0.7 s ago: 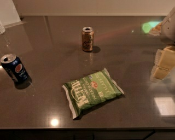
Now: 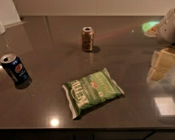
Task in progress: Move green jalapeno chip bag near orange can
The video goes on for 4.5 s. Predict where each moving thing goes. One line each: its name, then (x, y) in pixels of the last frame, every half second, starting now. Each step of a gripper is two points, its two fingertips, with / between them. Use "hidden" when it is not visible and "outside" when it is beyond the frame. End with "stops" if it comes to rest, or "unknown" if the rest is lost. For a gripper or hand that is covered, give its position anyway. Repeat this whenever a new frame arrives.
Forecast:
green jalapeno chip bag: (91, 92) (91, 92) (91, 92) (91, 92) (91, 92) (91, 91) (94, 79) (96, 65) (96, 55) (96, 50)
robot gripper: (145, 34)/(150, 82) (128, 42)/(134, 91) (115, 51)/(122, 97) (106, 60)/(112, 101) (96, 69)/(102, 104) (95, 75)/(99, 99) (98, 69)/(101, 83) (100, 57)/(102, 67) (100, 48)/(101, 56) (99, 43)/(101, 50)

